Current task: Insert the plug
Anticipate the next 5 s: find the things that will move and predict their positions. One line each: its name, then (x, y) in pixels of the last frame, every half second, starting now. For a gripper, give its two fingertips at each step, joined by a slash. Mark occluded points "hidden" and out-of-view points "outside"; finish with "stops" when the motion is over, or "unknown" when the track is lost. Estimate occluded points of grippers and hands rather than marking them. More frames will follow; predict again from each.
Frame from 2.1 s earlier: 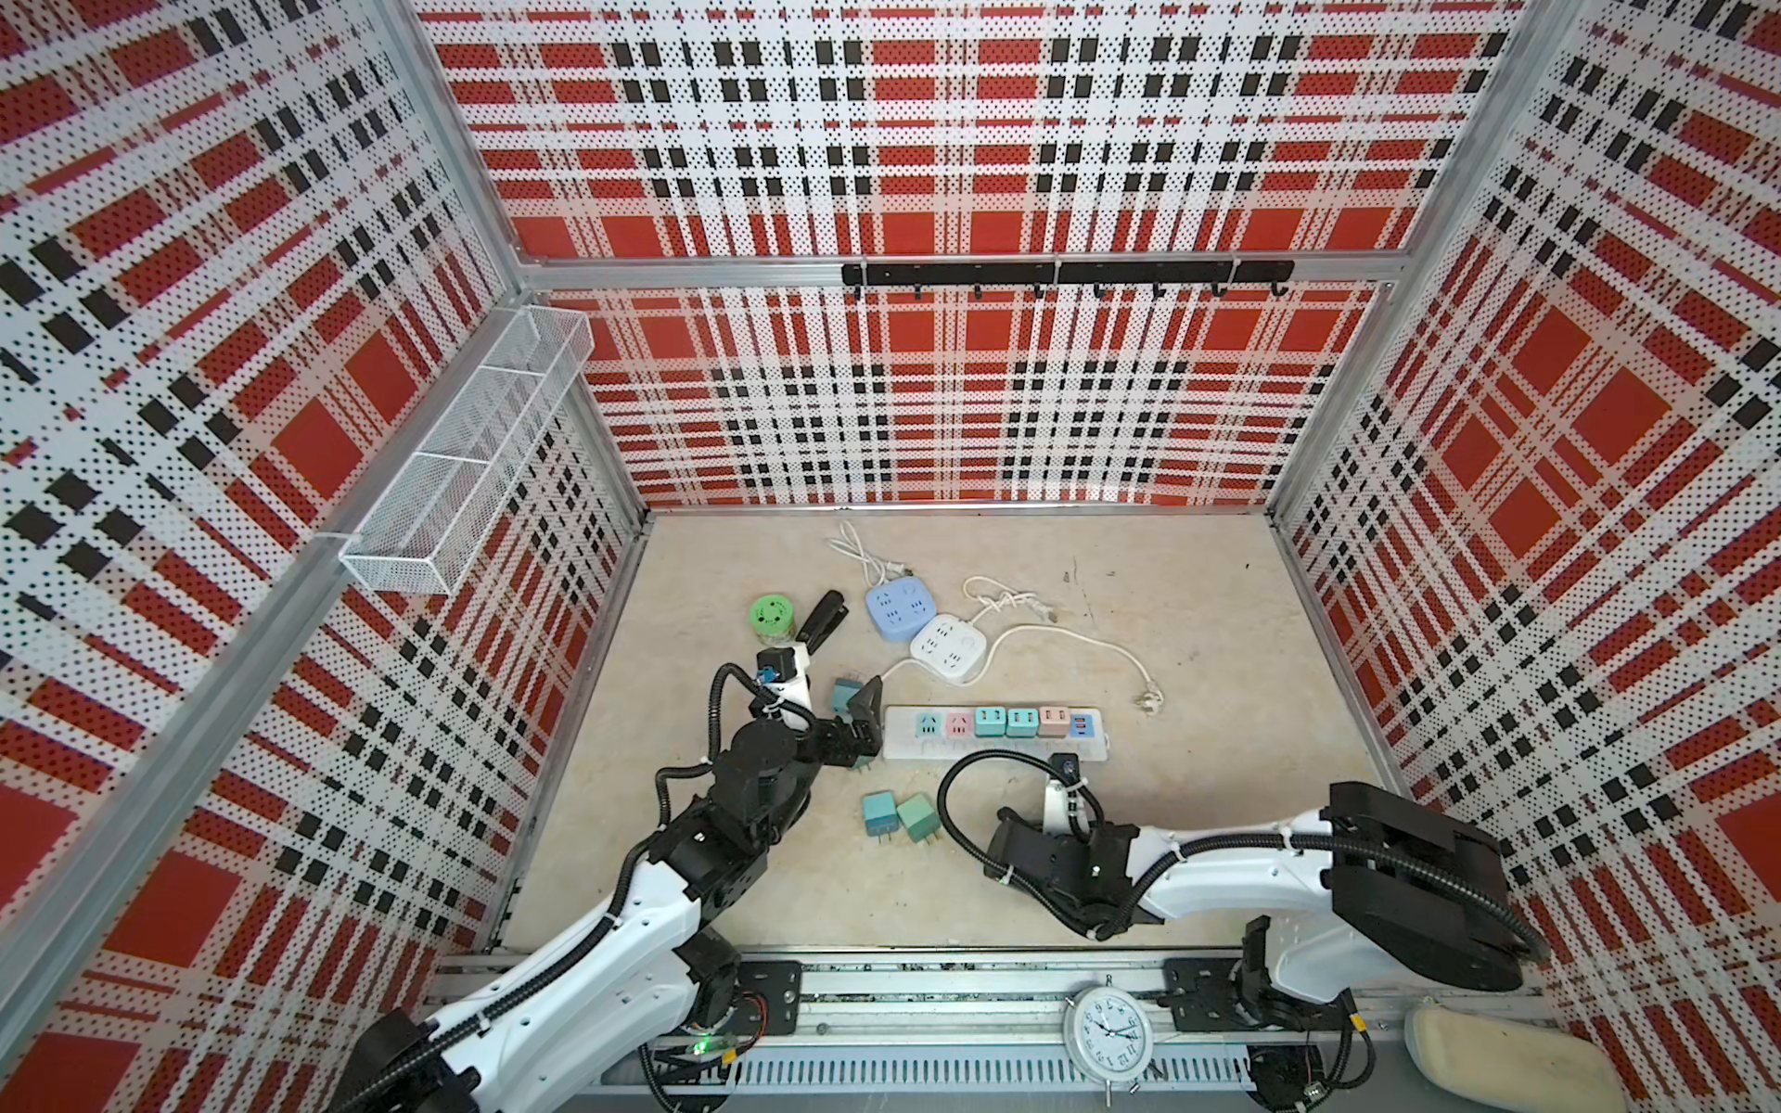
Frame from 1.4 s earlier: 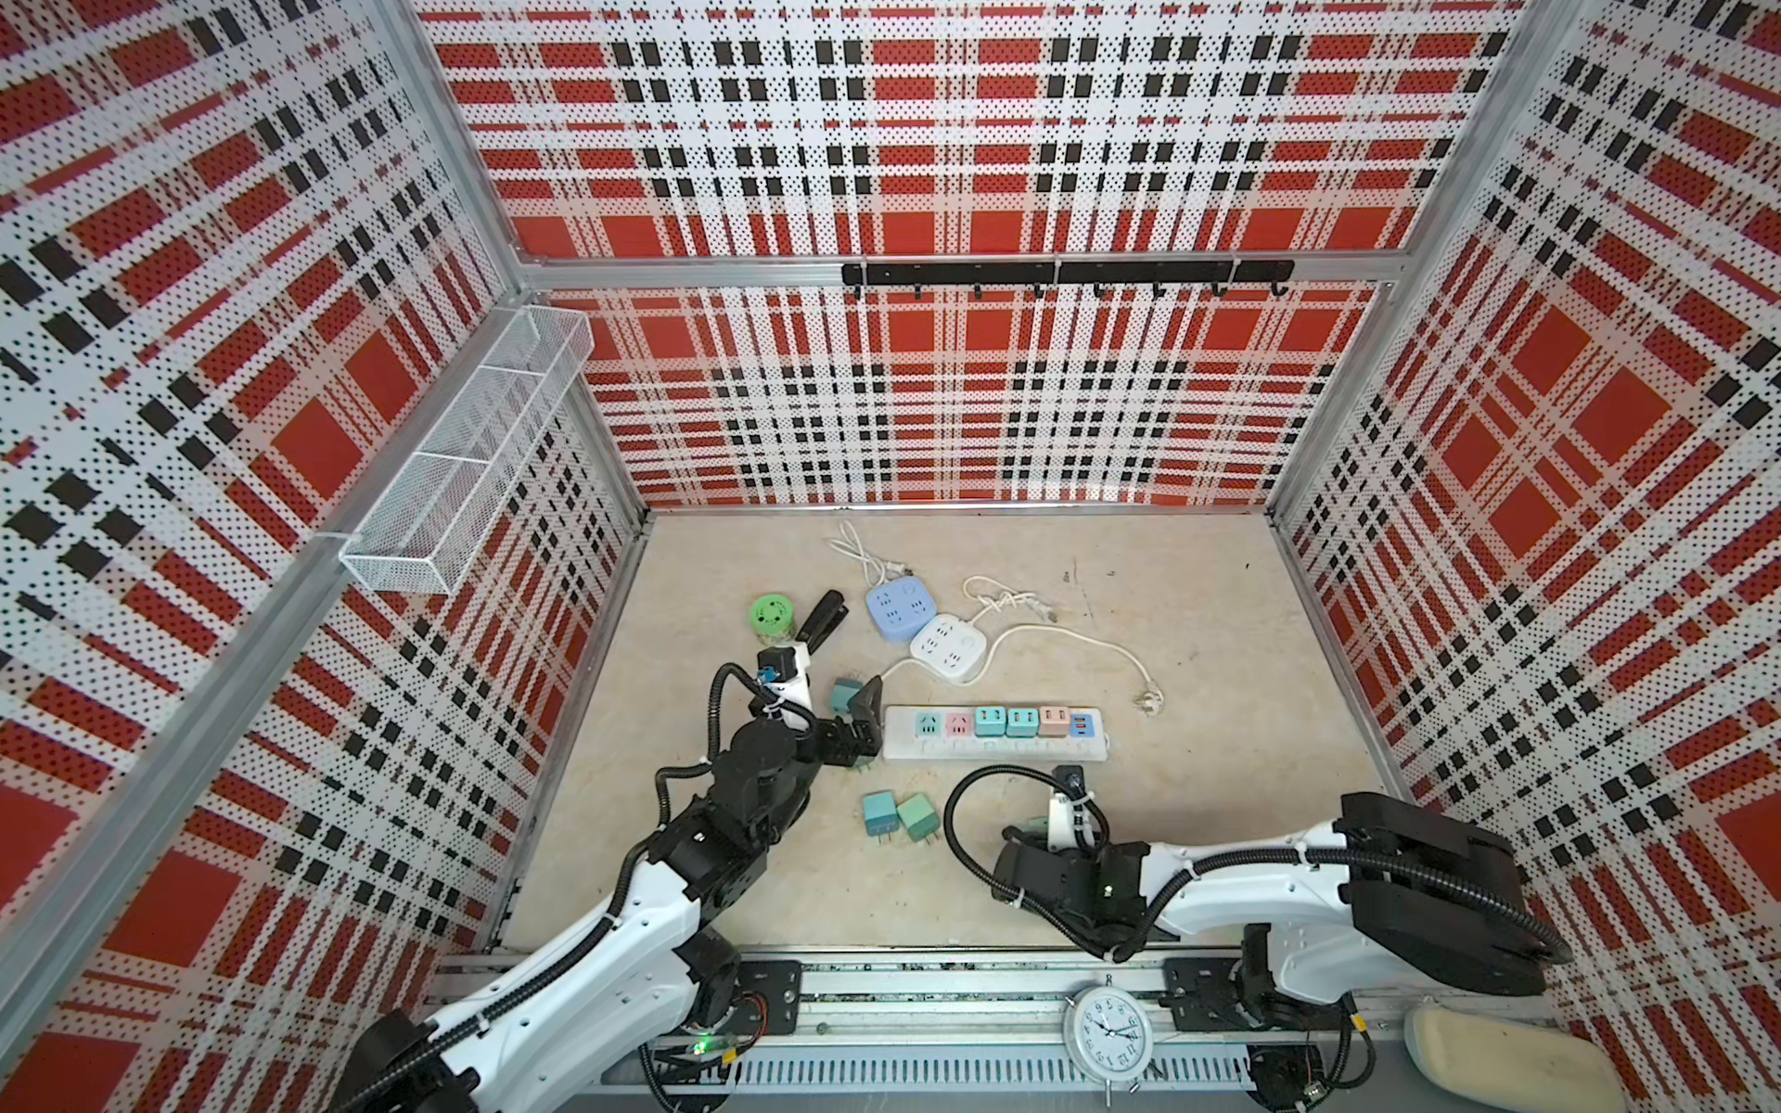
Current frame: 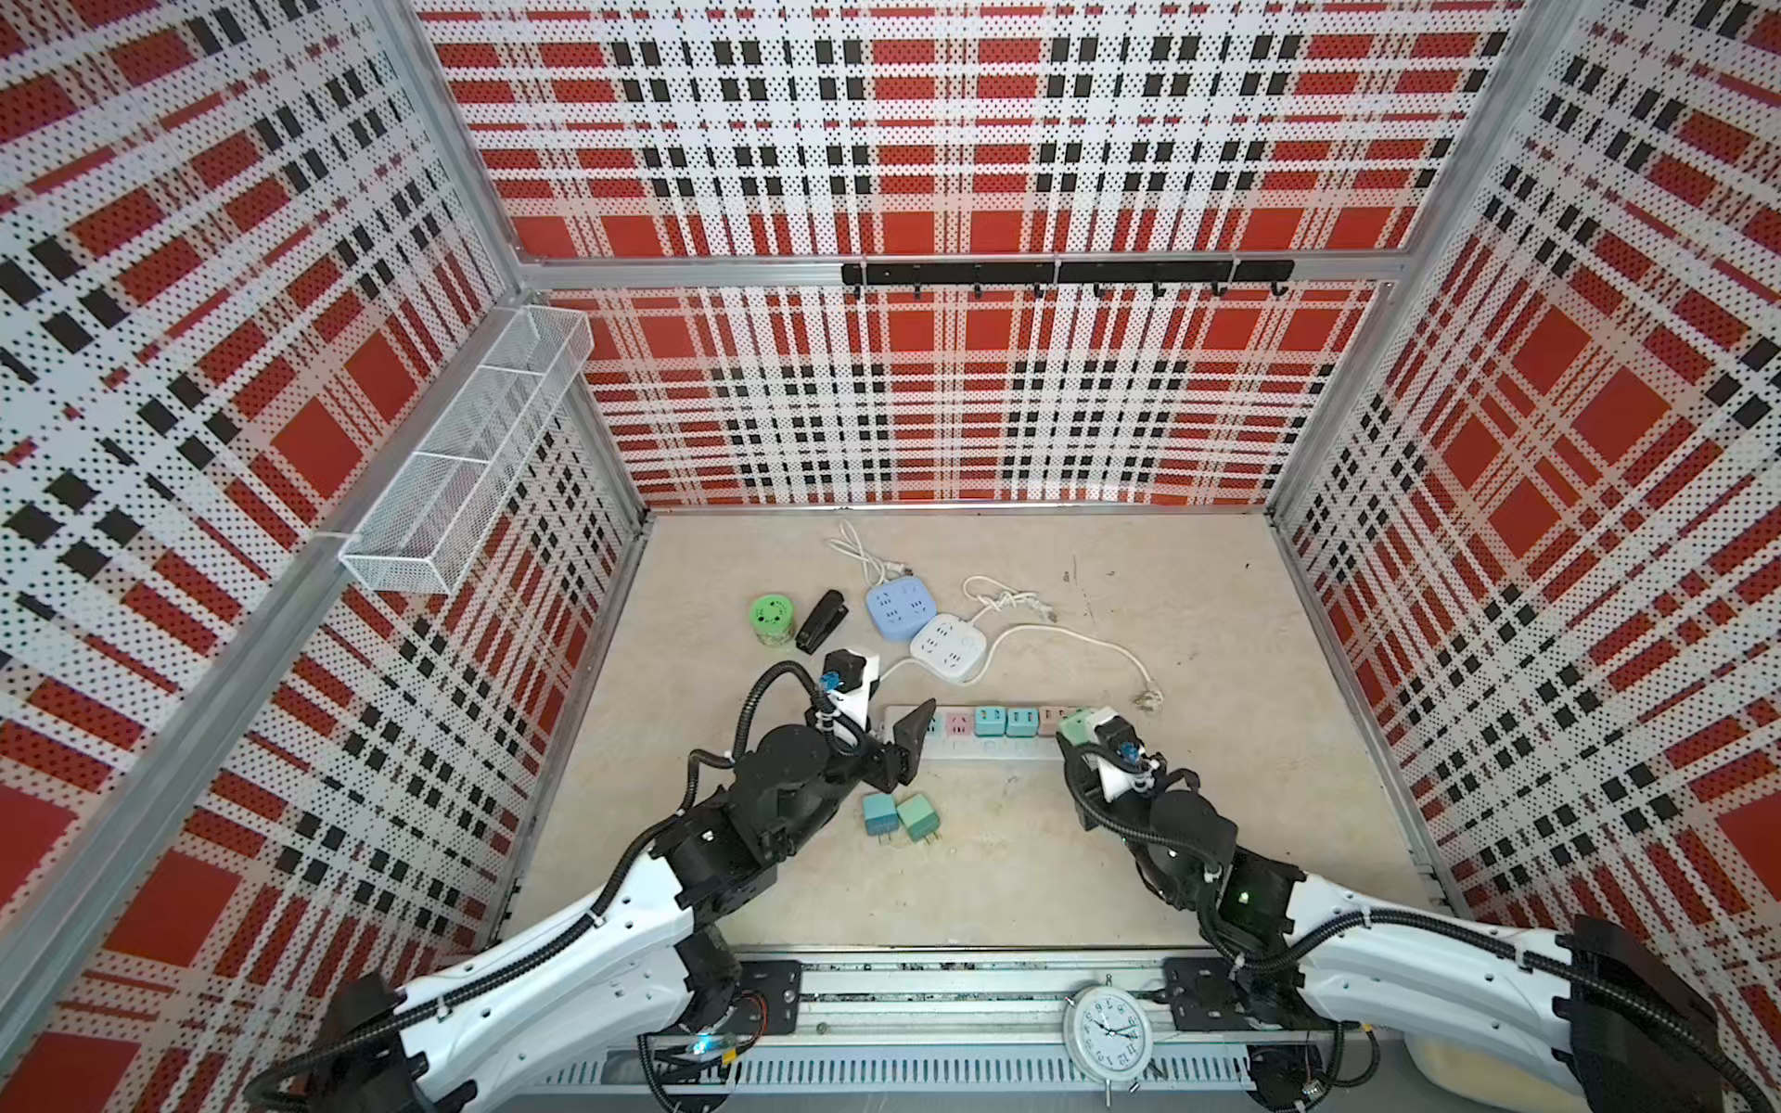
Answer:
light green plug: (1077, 729) (1074, 751) (1060, 759) (1055, 764) (1055, 764) hidden hidden hidden hidden hidden hidden
robot's left gripper: (883, 681)/(933, 704) (977, 719)/(1014, 759) (1021, 743)/(1051, 789) (1045, 753)/(1070, 791) (1059, 764)/(1067, 774) (1014, 742)/(1025, 756) (934, 705)/(946, 719) (915, 593)/(924, 610) (919, 705)/(919, 723) (947, 704)/(947, 722) (959, 712)/(958, 729)
robot's right gripper: (1059, 735)/(1087, 720) (1054, 762)/(1079, 739) (1039, 772)/(1062, 747) (1036, 784)/(1057, 756) (1036, 781)/(1057, 753) (1026, 787)/(1082, 726) (1072, 738)/(1146, 706) (1110, 721)/(1185, 703) stops

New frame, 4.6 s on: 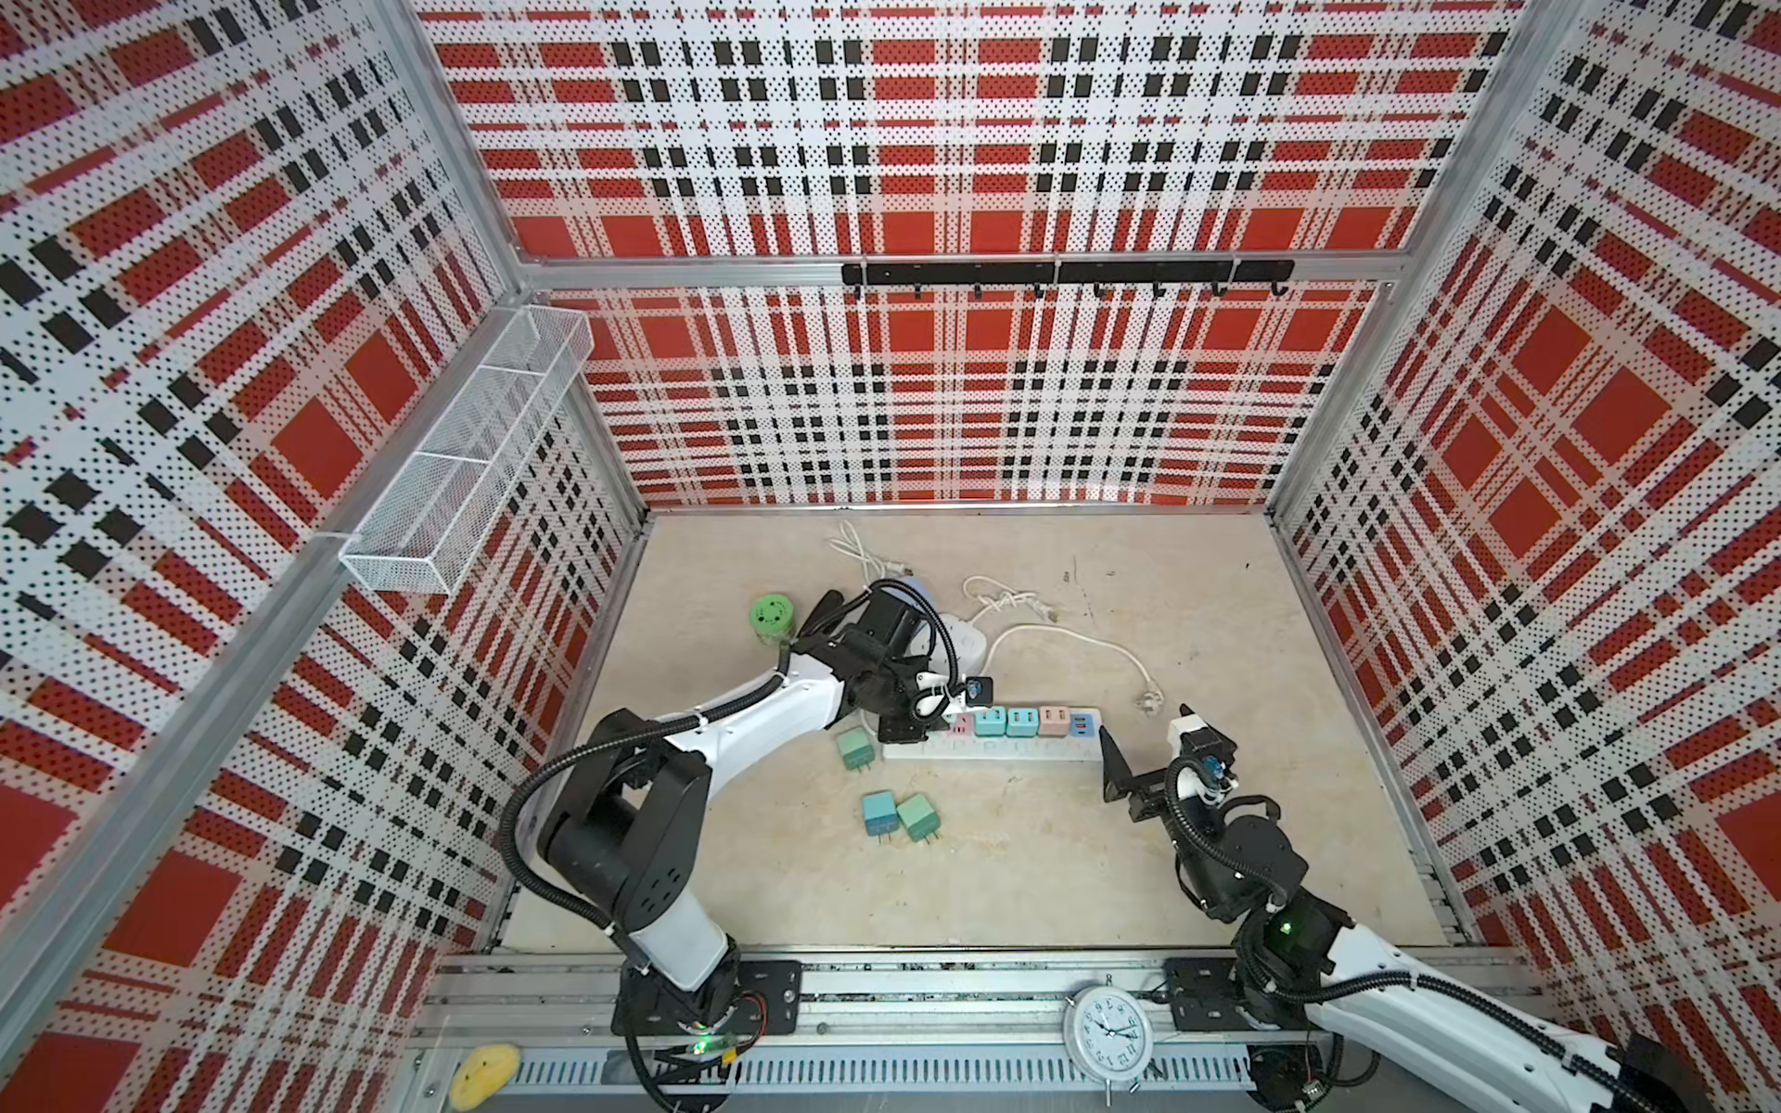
white power strip: (993, 732) (993, 732) (993, 732) (993, 732) (993, 732) (998, 732) (999, 732) (999, 732) (999, 732) (1027, 733) (1048, 735)
light green plug: hidden hidden hidden (958, 719) (959, 720) (965, 721) (966, 721) (966, 721) (966, 721) (994, 722) (1015, 723)
robot's left gripper: (948, 708)/(947, 725) (961, 712)/(960, 729) (964, 715)/(963, 731) (966, 713)/(965, 729) (968, 715)/(967, 731) (976, 716)/(976, 731) (974, 703)/(974, 718) (977, 710)/(976, 725) (977, 715)/(976, 731) (989, 714)/(989, 730) (1023, 718)/(1025, 734)

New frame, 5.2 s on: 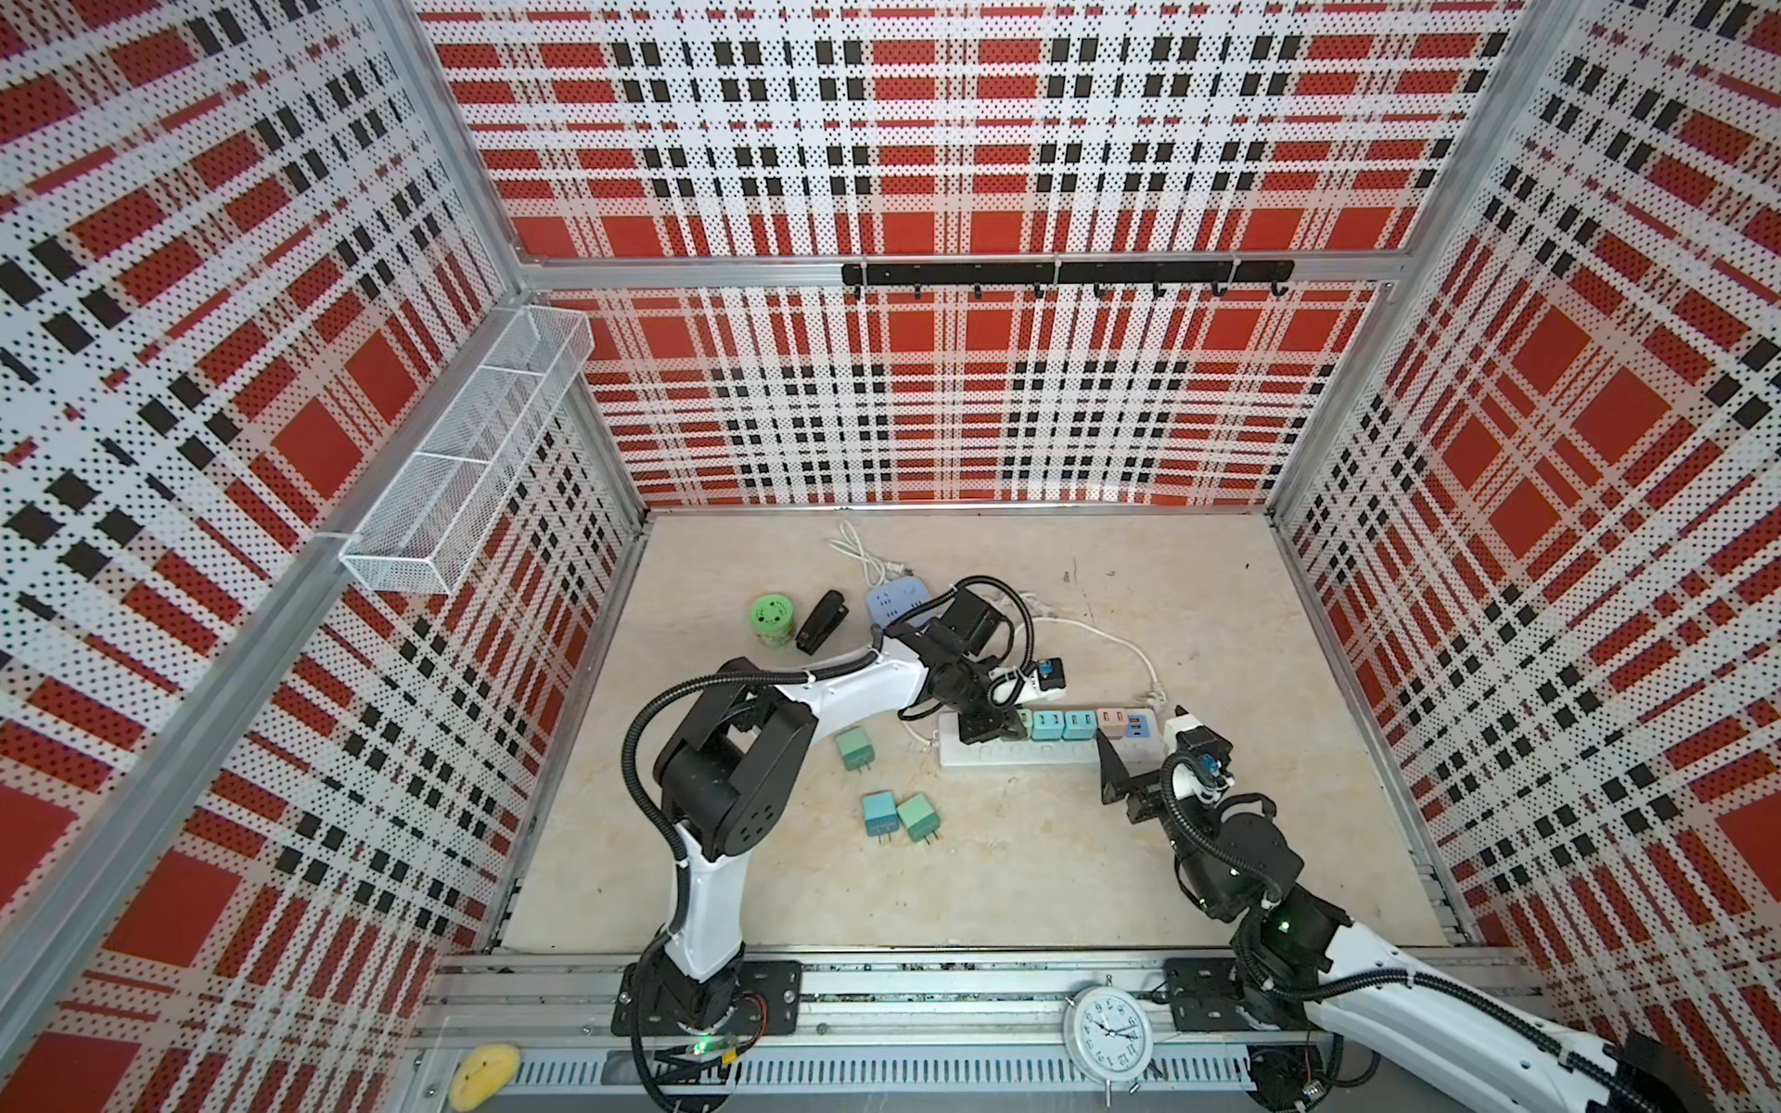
robot's left gripper: (1024, 719)/(1025, 735) (1026, 720)/(1028, 735) (1015, 646)/(1040, 713) (877, 663)/(933, 673) (722, 690)/(777, 650) (724, 688)/(785, 652) stops
robot's right gripper: (1099, 732)/(1171, 710) (1099, 732)/(1171, 710) (1115, 723)/(1189, 712) (1108, 727)/(1172, 718) (994, 749)/(1066, 741) (954, 754)/(1025, 746) (907, 787)/(967, 774) (887, 800)/(946, 785) (885, 806)/(943, 791) (894, 805)/(941, 794) (902, 822)/(948, 809)

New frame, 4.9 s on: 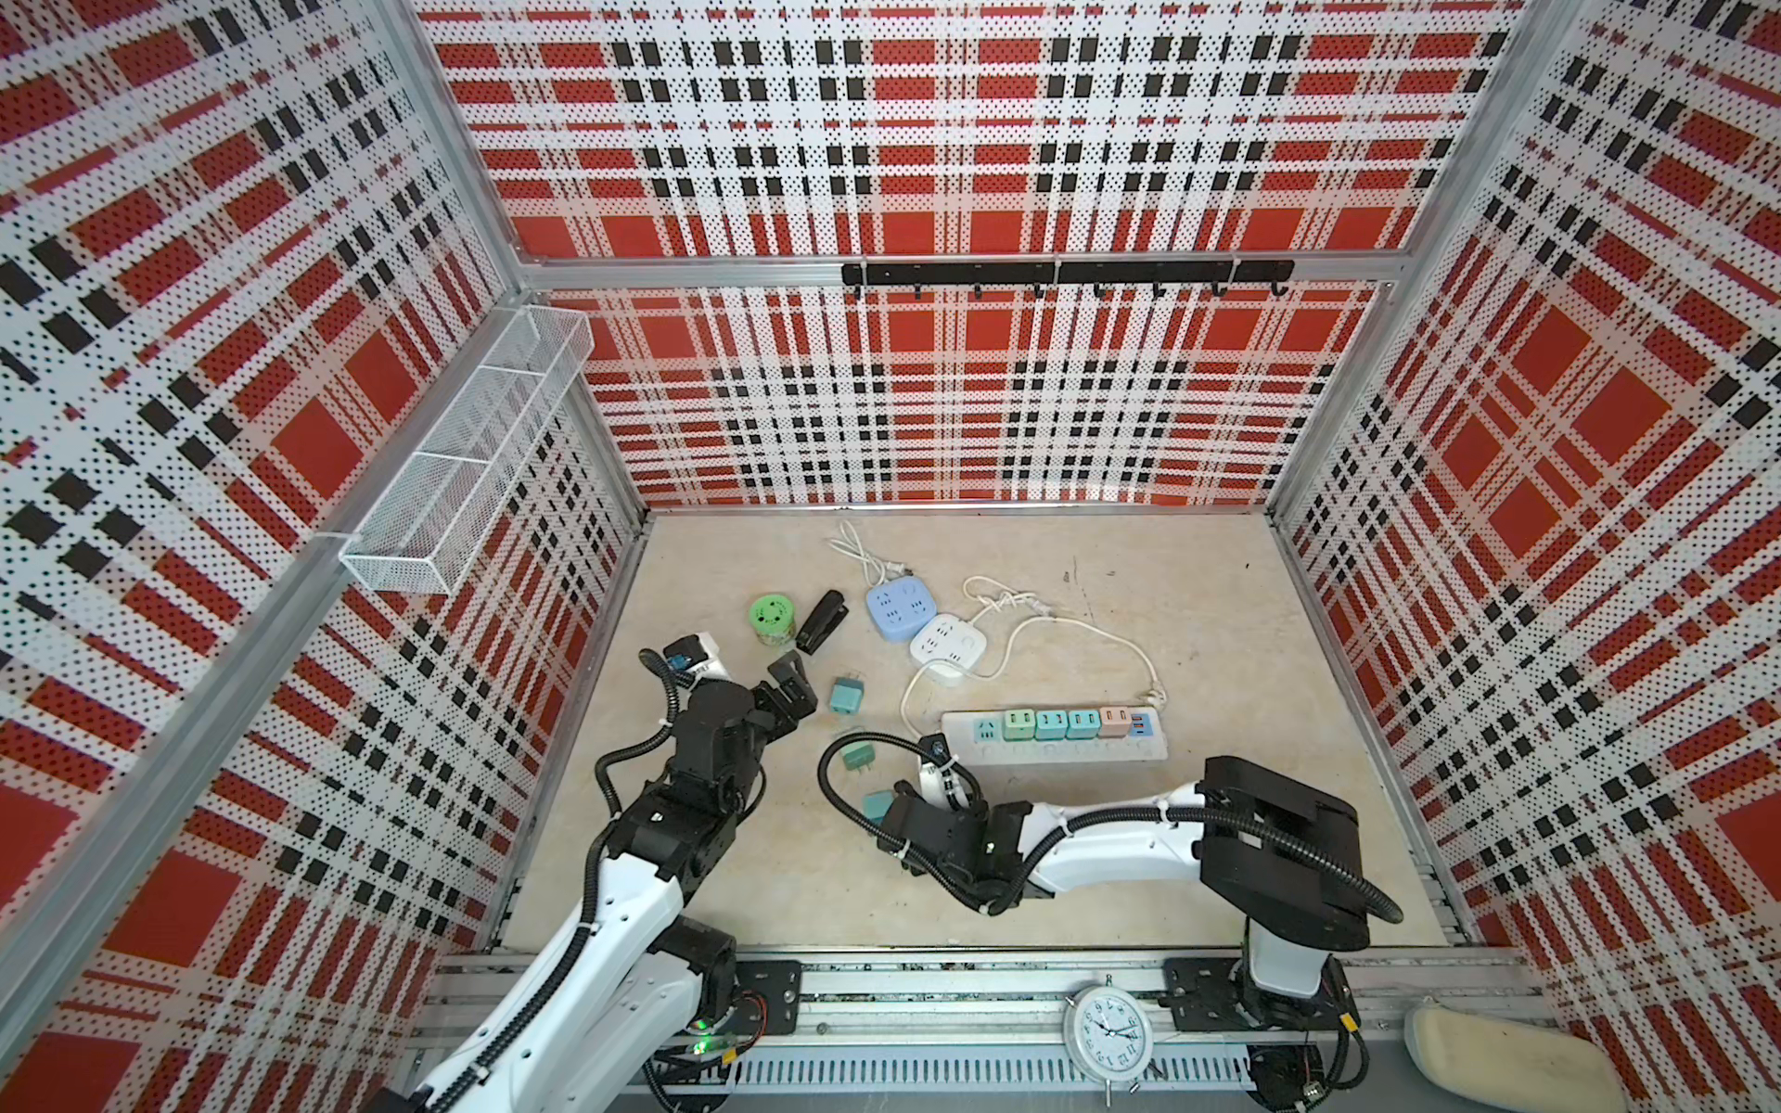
light green plug: hidden hidden hidden (960, 801) (980, 789) (980, 784) (981, 778) (982, 772) (984, 766) (993, 755) (1001, 744)
robot's left gripper: (733, 690)/(793, 657) (735, 690)/(794, 658) (735, 690)/(794, 658) (739, 689)/(799, 658) (744, 688)/(804, 657) (755, 683)/(814, 656) (766, 680)/(826, 658) (775, 678)/(837, 661) (779, 679)/(841, 662) (830, 668)/(886, 668) (923, 676)/(968, 702)
robot's right gripper: (904, 819)/(950, 807) (898, 825)/(943, 810) (910, 823)/(938, 813) (947, 814)/(975, 801) (963, 799)/(989, 784) (962, 777)/(988, 756) (978, 777)/(1004, 754) (968, 777)/(994, 753) (966, 779)/(991, 754) (1013, 734)/(1040, 712) (995, 751)/(1016, 723)

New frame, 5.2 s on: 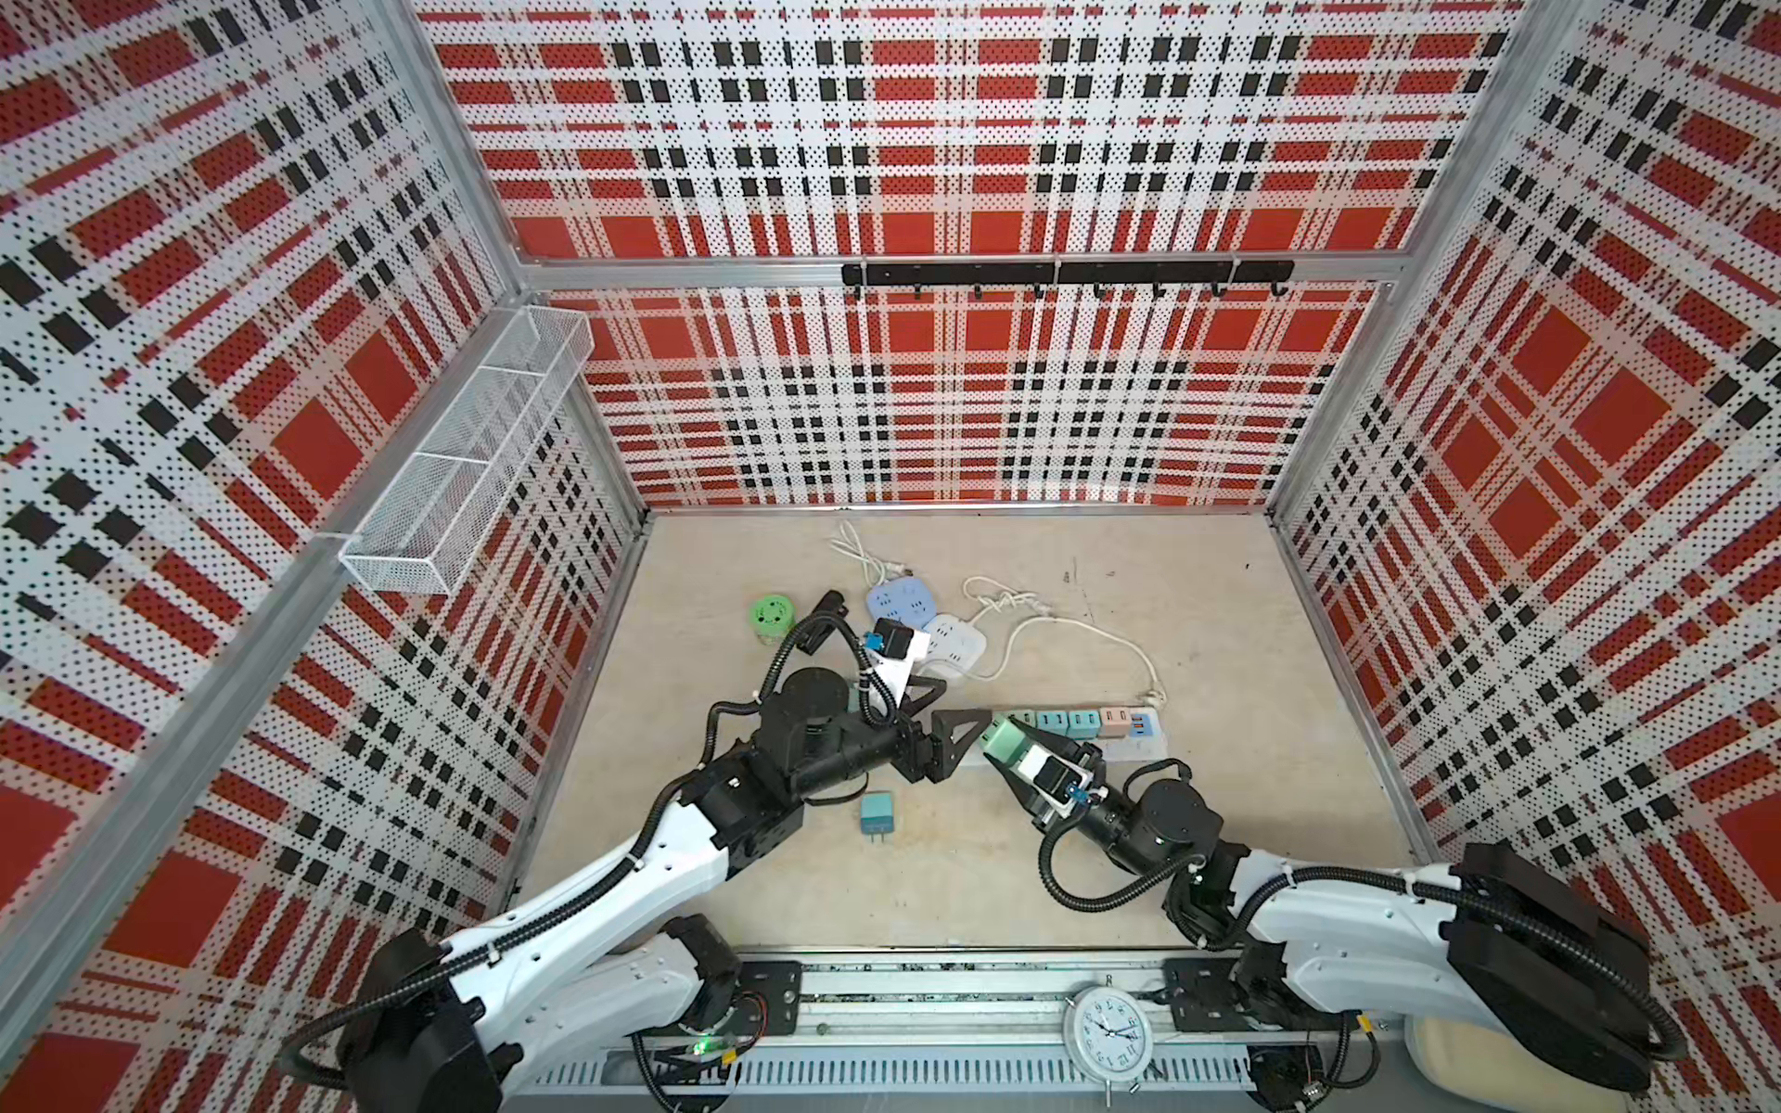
light green plug: (1005, 740) (1001, 740) (998, 739) (980, 723) (962, 662) (974, 604) hidden hidden hidden hidden hidden
robot's left gripper: (949, 686)/(990, 717) (977, 697)/(1004, 724) (987, 704)/(1007, 726) (992, 707)/(1002, 718) (960, 642)/(975, 650) (973, 588)/(984, 607) (979, 676)/(982, 695) (986, 711)/(988, 729) (995, 730)/(996, 747) stops
robot's right gripper: (987, 752)/(1007, 722) (972, 735)/(992, 704) (967, 740)/(986, 708) (969, 740)/(996, 698) (1035, 738)/(1103, 688) (1130, 693)/(1209, 683) (1149, 690)/(1225, 692) (1154, 690)/(1230, 692) (1146, 694)/(1221, 693) (1143, 695)/(1218, 694) (1132, 702)/(1206, 699)

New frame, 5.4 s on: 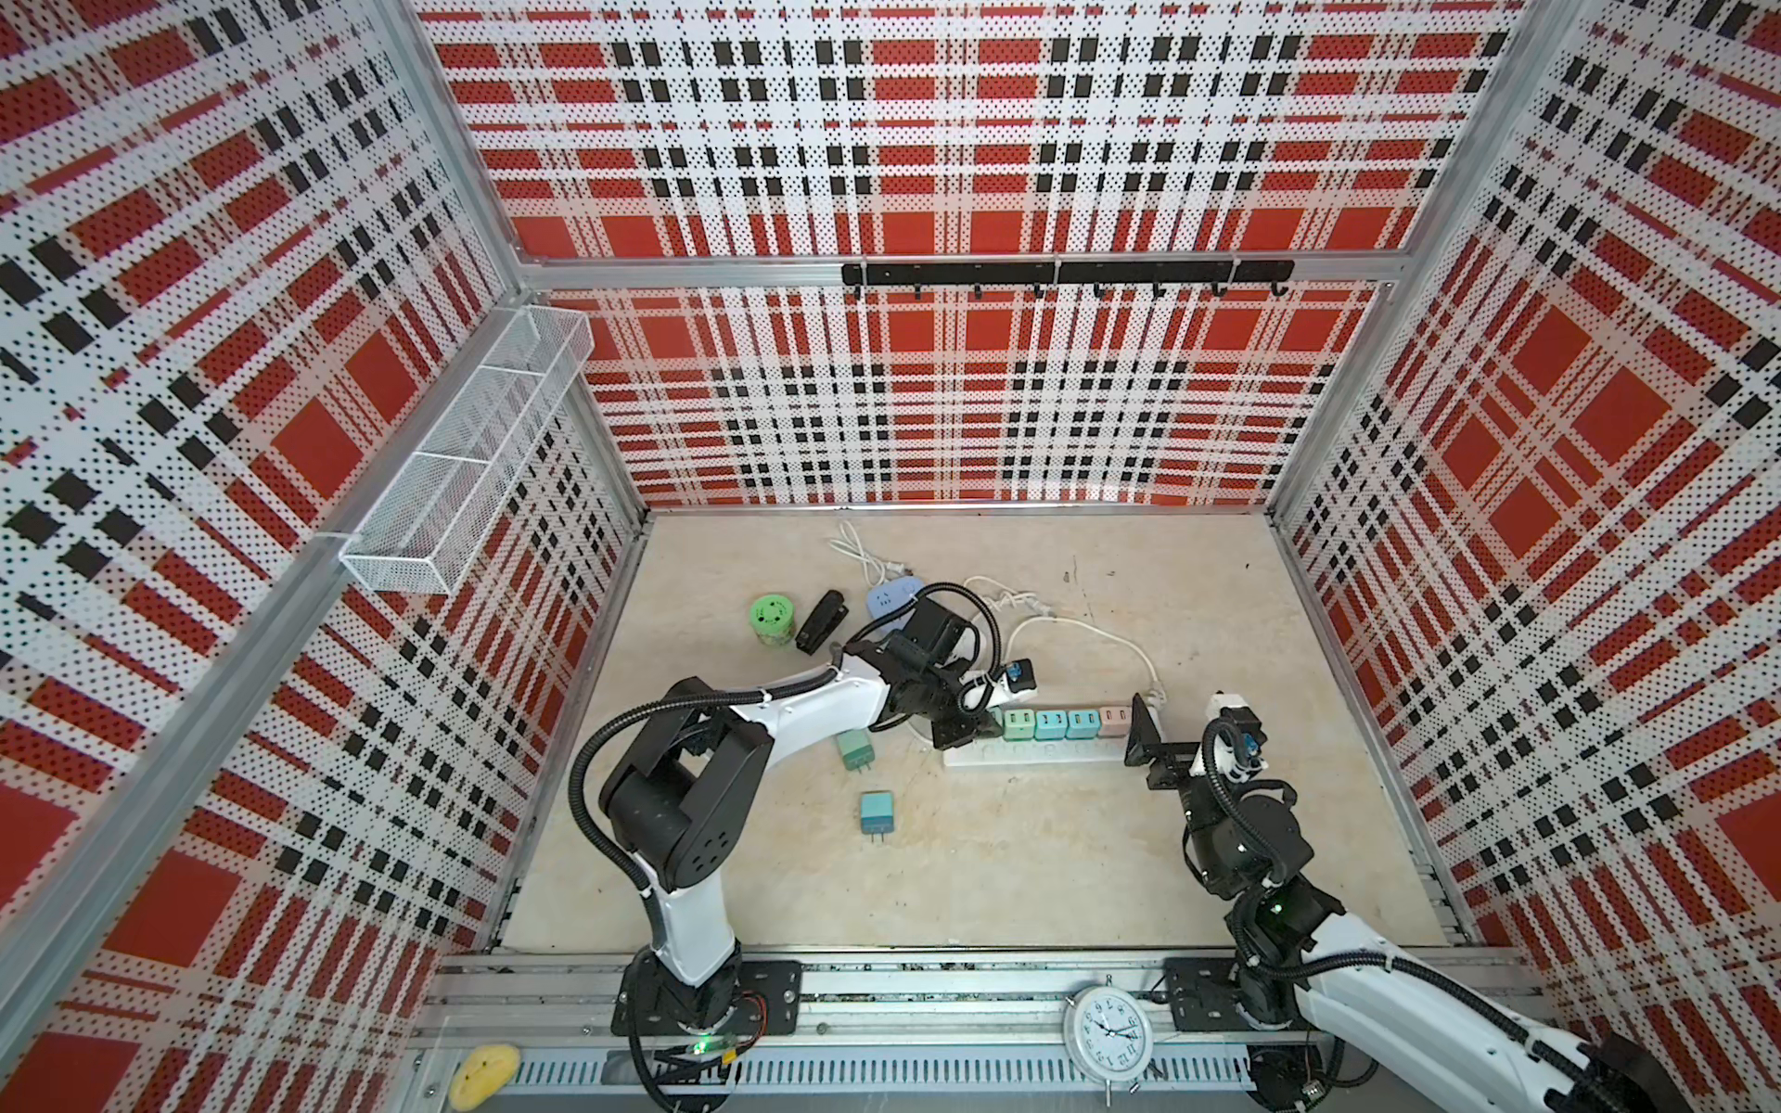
white power strip: (1052, 735) (1060, 735) (1068, 735) (1091, 733) (1118, 731) stops
light green plug: (1019, 723) (1026, 723) (1034, 723) (1057, 722) (1085, 720) (1094, 718) (1094, 718) hidden (1094, 718) hidden (1094, 718)
light green plug: (988, 723) (994, 723) (1002, 723) (1026, 723) (1054, 723) stops
robot's left gripper: (999, 716)/(1002, 732) (1004, 720)/(1006, 737) (1016, 722)/(1017, 738) (1043, 721)/(1046, 737) (1072, 719)/(1075, 735) (1034, 677)/(1062, 738) (851, 670)/(919, 691) (767, 702)/(827, 680) stops
robot's right gripper: (1139, 696)/(1214, 695) (1137, 697)/(1212, 695) (1137, 698)/(1211, 696) (1137, 698)/(1211, 697) (1147, 696)/(1221, 700) (1149, 697)/(1222, 703) (1126, 665)/(1186, 671) (954, 605)/(1004, 603) (909, 601)/(956, 596) (911, 611)/(952, 607) (927, 618)/(969, 615)

